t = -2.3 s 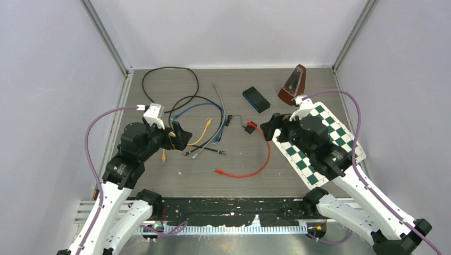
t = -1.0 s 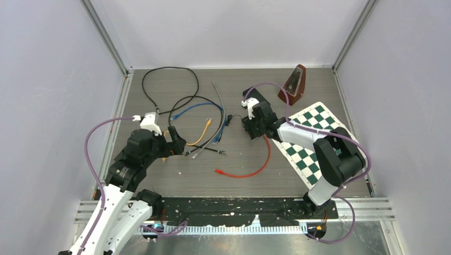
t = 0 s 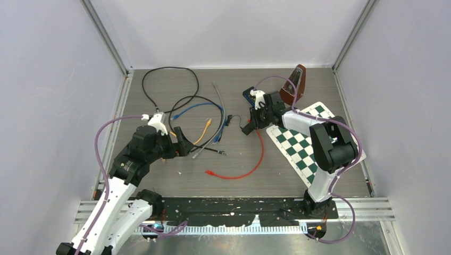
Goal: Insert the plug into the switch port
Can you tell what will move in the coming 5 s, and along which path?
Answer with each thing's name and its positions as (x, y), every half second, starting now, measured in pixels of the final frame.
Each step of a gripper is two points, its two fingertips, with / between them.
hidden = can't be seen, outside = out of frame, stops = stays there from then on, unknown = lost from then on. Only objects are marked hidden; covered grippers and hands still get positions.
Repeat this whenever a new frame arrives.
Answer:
red network cable: (245, 157) (236, 151) (233, 155) (228, 163) (225, 164) (224, 165) (228, 165) (235, 163) (244, 155) (251, 158) (254, 164)
robot's left gripper: (175, 147)/(193, 144) (177, 143)/(195, 141) (204, 121)/(215, 118) (219, 118)/(225, 117) (222, 121)/(227, 119) (224, 122)/(226, 121) (226, 124)/(226, 124) (229, 122)/(229, 121) (222, 122)/(228, 119) (216, 117)/(223, 122) (220, 119)/(224, 125)
robot's right gripper: (250, 126)/(253, 125) (252, 119)/(253, 118) (241, 120)/(242, 118) (232, 127)/(233, 125) (230, 129)/(230, 127) (228, 130)/(229, 128) (228, 131)/(233, 124) (232, 128)/(234, 126) (233, 120)/(234, 119) (233, 126)/(233, 125) (233, 130)/(233, 129)

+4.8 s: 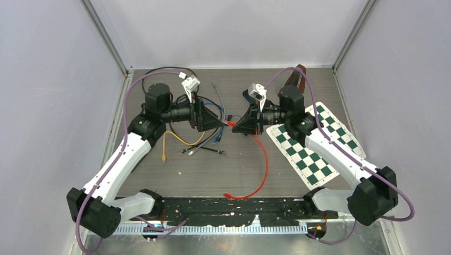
red network cable: (254, 162) (253, 165) (252, 165) (252, 164) (254, 160) (253, 155) (255, 150) (252, 148) (254, 148) (257, 148) (262, 147)
robot's left gripper: (218, 117)/(223, 123) (222, 121)/(226, 125) (225, 122)/(227, 125) (225, 124)/(226, 125) (210, 124)/(210, 123) (202, 137)/(203, 135) (204, 141)/(204, 139) (204, 140)/(204, 138) (204, 140)/(204, 138) (187, 145)/(192, 123) (126, 146)/(133, 127)
robot's right gripper: (233, 129)/(233, 128) (232, 129)/(232, 129) (230, 131)/(230, 130) (230, 132)/(230, 125) (234, 121)/(241, 105) (219, 135)/(221, 122) (206, 142)/(208, 133) (205, 140)/(206, 135) (207, 138)/(207, 136) (212, 134)/(213, 132) (220, 133)/(221, 131)

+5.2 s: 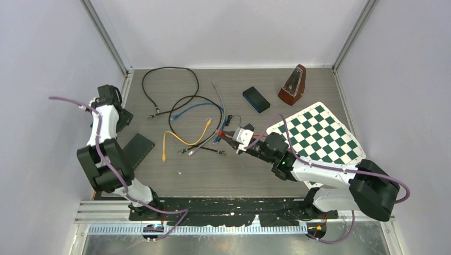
red network cable: (264, 147) (266, 149) (251, 151) (229, 155) (208, 157) (200, 149) (201, 140) (201, 142) (200, 142) (199, 144) (197, 146)
large flat black network switch: (136, 151) (136, 151) (139, 154) (141, 157) (140, 158) (140, 159) (143, 160) stops
yellow network cable: (185, 139) (185, 139) (185, 139) (185, 139) (185, 139) (187, 135) (190, 130) stops
robot's left gripper: (115, 139)/(126, 125) (113, 143)/(123, 135) (120, 153)/(128, 145) (125, 158)/(132, 148) (122, 153)/(129, 142) (125, 153)/(132, 144) (134, 156)/(139, 147) (135, 155)/(141, 147) (136, 155)/(142, 146) (139, 153)/(144, 145) (140, 151)/(144, 143)
robot's right gripper: (220, 134)/(221, 132) (222, 138)/(222, 135) (215, 139)/(216, 137) (188, 154)/(189, 152) (163, 171)/(163, 169) (161, 167)/(162, 165) (167, 154)/(168, 152) (169, 156)/(170, 155) (172, 160)/(173, 158) (166, 164)/(167, 162) (166, 162)/(167, 160)

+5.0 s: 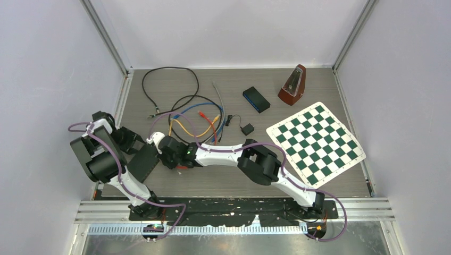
red network cable: (197, 146) (197, 145) (199, 142) (199, 140) (199, 139) (198, 137) (200, 138) (203, 137) (202, 136) (201, 134) (198, 134)
large flat black network switch: (142, 163) (142, 161) (145, 159) (146, 158) (146, 155) (144, 153) (147, 154) (153, 154) (152, 153) (150, 151) (147, 148)
robot's left gripper: (140, 151)/(145, 143) (140, 150)/(144, 142) (142, 147)/(145, 140) (144, 146)/(147, 140) (143, 143)/(146, 137) (144, 139)/(145, 136) (142, 140)/(146, 134) (142, 145)/(146, 138) (143, 143)/(146, 137) (145, 141)/(147, 137) (145, 134)/(146, 133)
robot's right gripper: (165, 162)/(167, 160) (166, 160)/(167, 158) (167, 157)/(169, 155) (168, 155)/(169, 153) (166, 151)/(167, 149) (164, 149)/(165, 148) (165, 150)/(168, 146) (174, 152)/(179, 145) (174, 152)/(176, 150) (171, 149)/(172, 148) (168, 147)/(169, 146)

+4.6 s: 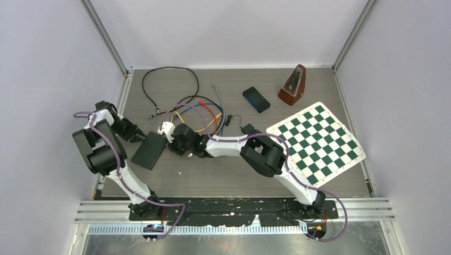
robot's left gripper: (145, 139)/(147, 137) (146, 133)/(146, 132) (145, 130)/(145, 129) (147, 143)/(149, 139) (139, 140)/(142, 135) (144, 144)/(148, 139) (162, 148)/(166, 143) (163, 150)/(166, 146) (156, 145)/(162, 139) (132, 136)/(136, 129) (134, 131)/(136, 126)
robot's right gripper: (171, 149)/(171, 147) (167, 146)/(168, 145) (165, 144)/(166, 143) (164, 144)/(165, 143) (164, 149)/(166, 146) (175, 149)/(181, 140) (196, 138)/(203, 132) (200, 139)/(208, 133) (188, 137)/(195, 131) (162, 145)/(168, 140) (161, 150)/(167, 145)

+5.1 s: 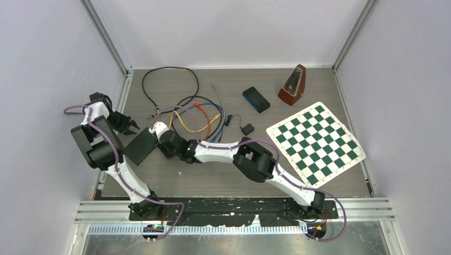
robot's left gripper: (136, 133)/(138, 129) (140, 134)/(142, 131) (144, 131)/(145, 130) (144, 131)/(145, 130) (140, 131)/(141, 129) (139, 140)/(144, 132) (156, 132)/(162, 125) (157, 125)/(160, 116) (153, 120)/(154, 112) (150, 112)/(151, 109) (132, 72)/(133, 70)
robot's right gripper: (162, 150)/(166, 146) (163, 149)/(163, 148) (164, 148)/(164, 147) (163, 147)/(164, 146) (160, 147)/(161, 146) (174, 147)/(180, 140) (196, 140)/(204, 134) (204, 137)/(212, 129) (206, 135)/(215, 128) (206, 134)/(214, 126) (216, 118)/(226, 111)

